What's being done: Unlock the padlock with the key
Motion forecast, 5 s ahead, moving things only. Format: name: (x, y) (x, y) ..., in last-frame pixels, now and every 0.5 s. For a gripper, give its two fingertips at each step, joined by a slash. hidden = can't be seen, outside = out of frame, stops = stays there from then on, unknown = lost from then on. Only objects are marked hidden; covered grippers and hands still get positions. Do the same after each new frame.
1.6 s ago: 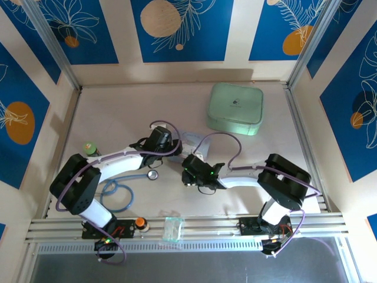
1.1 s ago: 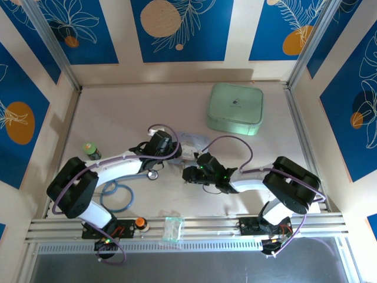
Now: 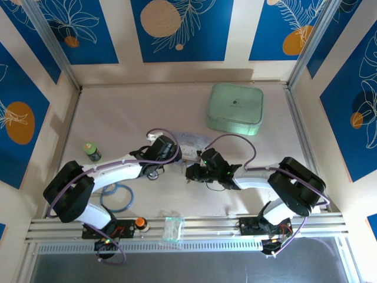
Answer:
light blue tin box: (187, 148) (199, 144) (204, 145) (205, 145) (206, 145) (207, 145) (208, 144) (209, 145) (210, 146) (209, 144) (209, 142)
brass padlock: (187, 172) (197, 168) (204, 168) (207, 167) (211, 166) (215, 165) (217, 165) (218, 166) (219, 168) (221, 162) (222, 157)
small metal key: (188, 181) (198, 177) (204, 177) (207, 177) (210, 175) (214, 174) (215, 173) (216, 174) (218, 174) (218, 168) (219, 162)
robot's left gripper: (160, 156)/(176, 151) (164, 149)/(183, 147) (181, 135)/(198, 138) (183, 141)/(192, 141) (185, 151)/(193, 149) (186, 151)/(194, 149) (187, 150)/(195, 149) (187, 150)/(195, 149) (188, 151)/(196, 150) (190, 150)/(197, 148) (191, 150)/(198, 148)
robot's right gripper: (189, 174)/(190, 174) (199, 170)/(200, 170) (205, 170)/(206, 171) (207, 170)/(209, 171) (215, 171)/(216, 171) (216, 168)/(218, 169) (216, 165)/(217, 166) (218, 167)/(219, 169) (218, 170)/(219, 171) (220, 162)/(221, 163) (224, 156)/(224, 157)

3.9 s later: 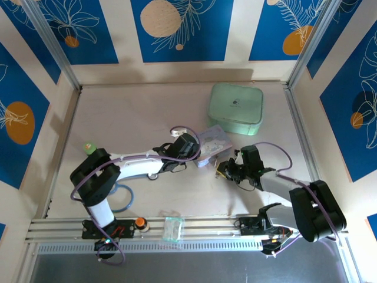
light blue tin box: (210, 146) (209, 144) (209, 142) (209, 140) (206, 139) stops
brass padlock: (219, 169) (221, 164) (222, 158) (223, 153) (221, 153) (219, 153) (220, 153) stops
small metal key: (217, 176) (218, 169) (219, 163) (220, 157) (218, 157) stops
robot's left gripper: (188, 151)/(195, 149) (190, 151)/(197, 149) (191, 150)/(198, 148) (190, 150)/(197, 148) (177, 147)/(191, 146) (193, 138)/(208, 153) (197, 144)/(204, 155) (198, 146)/(203, 154) (195, 145)/(201, 153) (198, 147)/(203, 155) (198, 148)/(202, 155)
robot's right gripper: (218, 170)/(220, 171) (219, 164)/(220, 165) (224, 156)/(225, 157) (221, 152)/(222, 154) (218, 153)/(218, 154) (217, 154)/(217, 155) (217, 154)/(218, 155) (217, 151)/(218, 153) (217, 152)/(217, 153) (217, 154)/(217, 155) (220, 152)/(220, 153)

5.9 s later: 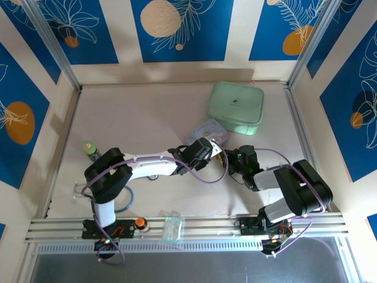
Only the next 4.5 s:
light blue tin box: (206, 139) (207, 137) (199, 133) (194, 132) (190, 133) (187, 134) stops
brass padlock: (223, 156) (229, 151) (229, 153) (226, 156) (222, 160) (219, 164) (223, 167) stops
small metal key: (219, 160) (227, 157) (226, 158) (224, 162) (220, 166) (218, 171) (223, 175) stops
robot's left gripper: (200, 149)/(204, 156) (200, 149)/(204, 156) (193, 144)/(199, 153) (171, 134)/(184, 150) (167, 136)/(183, 149) (163, 135)/(181, 146) (161, 135)/(180, 146) (150, 133)/(171, 141) (105, 138)/(127, 136) (101, 139)/(122, 137)
robot's right gripper: (221, 153)/(221, 155) (229, 148)/(229, 150) (231, 149)/(232, 151) (225, 158)/(226, 159) (219, 165)/(220, 166) (216, 166)/(220, 168) (222, 169)/(227, 170) (225, 164)/(236, 166) (246, 140)/(267, 144) (248, 136)/(268, 140)

